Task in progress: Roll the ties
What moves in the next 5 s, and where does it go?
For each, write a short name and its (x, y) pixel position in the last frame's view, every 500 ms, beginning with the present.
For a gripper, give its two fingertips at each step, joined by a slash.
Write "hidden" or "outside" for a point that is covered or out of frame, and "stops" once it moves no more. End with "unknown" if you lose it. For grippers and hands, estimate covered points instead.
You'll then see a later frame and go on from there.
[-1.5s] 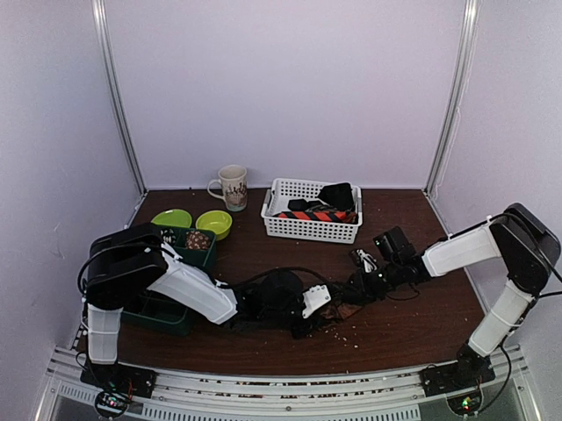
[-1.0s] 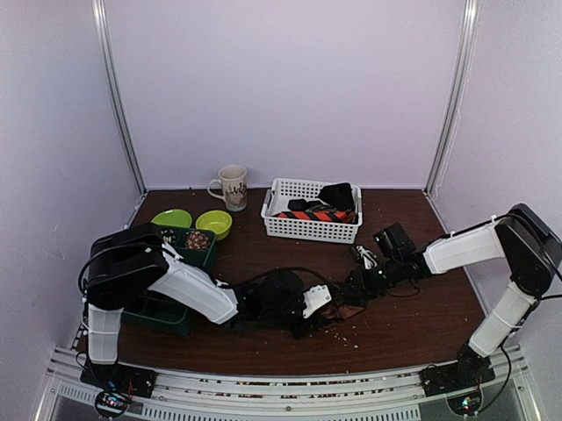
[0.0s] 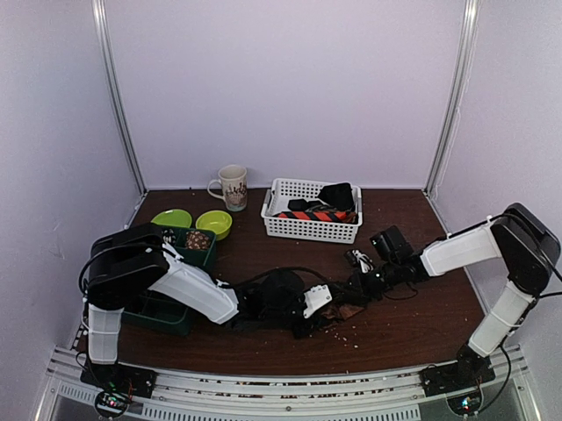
brown and red patterned tie: (337, 311) (332, 308) (327, 306) (325, 306) (325, 308) (325, 310) (325, 308) (323, 308) (320, 309) (315, 310) (315, 310)
left gripper: (327, 323)/(335, 306) (325, 319)/(329, 304) (324, 316)/(324, 301) (322, 315)/(321, 301) (321, 317)/(321, 302) (320, 319)/(321, 303) (320, 317)/(321, 302) (319, 317)/(319, 302) (315, 319)/(315, 304) (311, 320)/(309, 304) (312, 320)/(310, 303)
right gripper: (338, 303)/(333, 292) (339, 306)/(335, 297) (340, 309)/(336, 302) (339, 310)/(337, 304) (338, 309)/(336, 303) (337, 309)/(335, 303) (337, 309)/(335, 304) (337, 309)/(334, 304) (335, 309)/(332, 304) (330, 308)/(327, 303) (324, 306)/(319, 299)

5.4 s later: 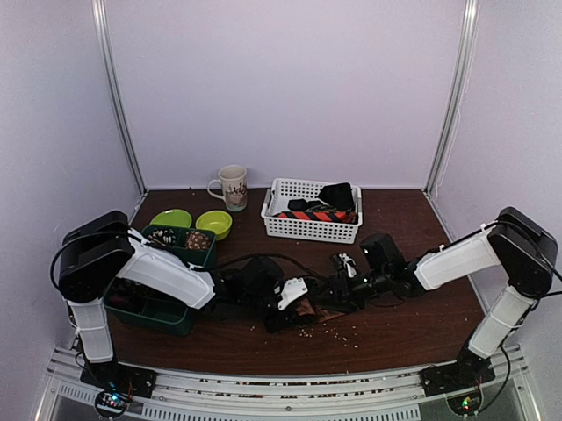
brown and red patterned tie: (314, 310) (314, 310) (312, 310) (313, 309) (315, 308) (325, 307) (332, 307) (330, 308) (329, 310) (326, 312) (323, 314)
left gripper: (313, 319)/(311, 303) (313, 319)/(311, 303) (307, 321)/(309, 303) (302, 324)/(305, 303) (313, 321)/(313, 303) (326, 318)/(328, 302) (331, 317)/(336, 301) (331, 317)/(336, 301) (330, 317)/(336, 302) (321, 325)/(327, 308) (318, 329)/(320, 313)
right gripper: (319, 305)/(313, 296) (315, 303)/(309, 292) (315, 304)/(309, 293) (321, 307)/(316, 299) (325, 308)/(321, 301) (333, 299)/(329, 292) (338, 295)/(334, 285) (335, 300)/(330, 288) (333, 302)/(328, 291) (328, 303)/(324, 294) (324, 303)/(321, 296)

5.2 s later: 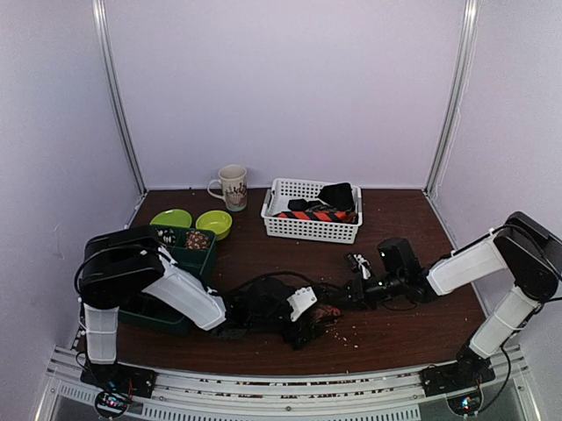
brown and red patterned tie: (323, 314) (323, 313) (321, 307) (317, 288) (314, 269) (310, 250) (307, 243) (305, 247) (302, 253) (262, 251) (199, 256)
left gripper: (322, 328)/(321, 312) (328, 320)/(326, 307) (312, 322)/(310, 311) (303, 300)/(294, 298) (307, 279)/(299, 274) (311, 257)/(304, 251) (313, 247)/(306, 244) (315, 245)/(308, 249) (312, 249)/(306, 255) (274, 255)/(272, 247) (205, 262)/(208, 249)
right gripper: (324, 303)/(321, 296) (324, 303)/(321, 296) (326, 298)/(323, 291) (327, 282)/(325, 277) (325, 264)/(323, 259) (323, 245)/(321, 241) (319, 238)/(319, 234) (316, 241)/(315, 236) (316, 243)/(314, 236) (331, 237)/(329, 231) (344, 238)/(342, 233)

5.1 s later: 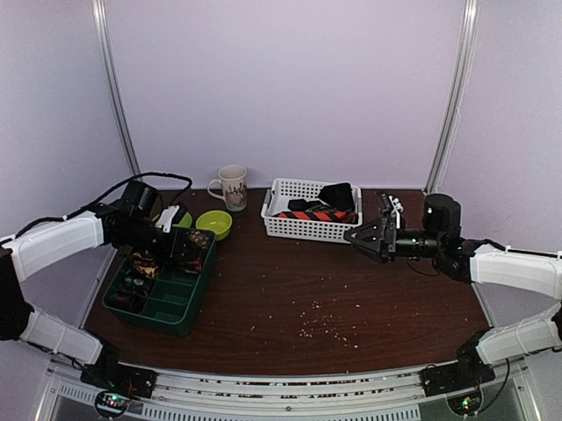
right gripper: (346, 239)/(344, 233) (347, 241)/(343, 234) (348, 244)/(341, 234) (349, 247)/(340, 234) (347, 248)/(339, 235) (346, 250)/(338, 237) (346, 249)/(338, 235) (346, 249)/(338, 235) (345, 249)/(338, 235) (345, 249)/(338, 235) (351, 250)/(345, 238)

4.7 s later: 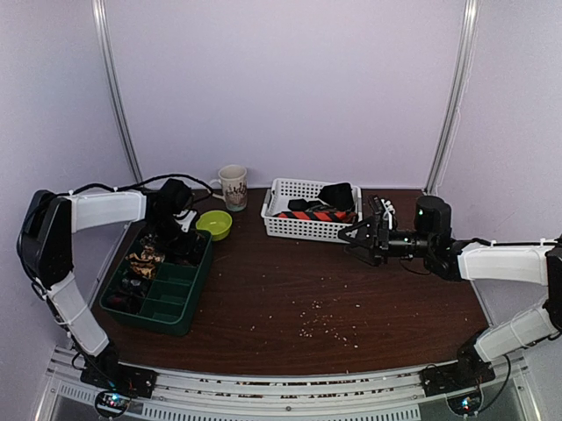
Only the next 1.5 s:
left gripper: (188, 260)/(197, 253) (206, 265)/(219, 255) (224, 270)/(241, 257) (235, 274)/(255, 258)
right gripper: (345, 249)/(338, 235) (356, 250)/(351, 240) (367, 252)/(364, 244) (373, 253)/(371, 247)

